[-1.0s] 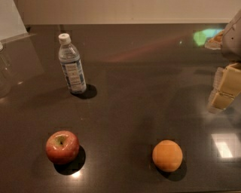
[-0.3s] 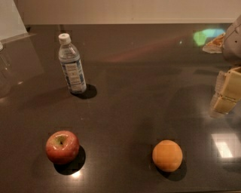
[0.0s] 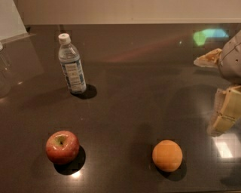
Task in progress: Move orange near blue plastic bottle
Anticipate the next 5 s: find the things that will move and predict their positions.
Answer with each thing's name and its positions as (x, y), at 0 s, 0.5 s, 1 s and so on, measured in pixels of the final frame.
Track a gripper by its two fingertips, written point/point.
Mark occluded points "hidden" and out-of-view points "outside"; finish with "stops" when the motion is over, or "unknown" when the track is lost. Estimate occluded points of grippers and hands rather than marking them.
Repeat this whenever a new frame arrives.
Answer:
orange: (168, 156) (168, 156) (168, 156) (168, 156) (168, 156) (168, 152) (167, 138) (152, 117) (131, 103) (114, 95) (101, 88)
robot gripper: (194, 63)/(210, 134) (179, 89)/(199, 168) (172, 103)/(194, 186) (163, 119)/(180, 191) (155, 135)/(166, 191) (155, 135)/(161, 176) (154, 125)/(159, 156) (142, 106)/(144, 134) (124, 94)/(123, 118) (109, 87)/(106, 109) (96, 80)/(93, 99)

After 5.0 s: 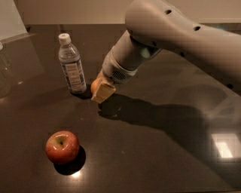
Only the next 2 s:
orange: (101, 88) (95, 83) stops
robot gripper: (96, 80)/(93, 99) (92, 77)/(88, 95) (91, 76)/(87, 93) (91, 76)/(87, 93) (90, 77)/(87, 95)

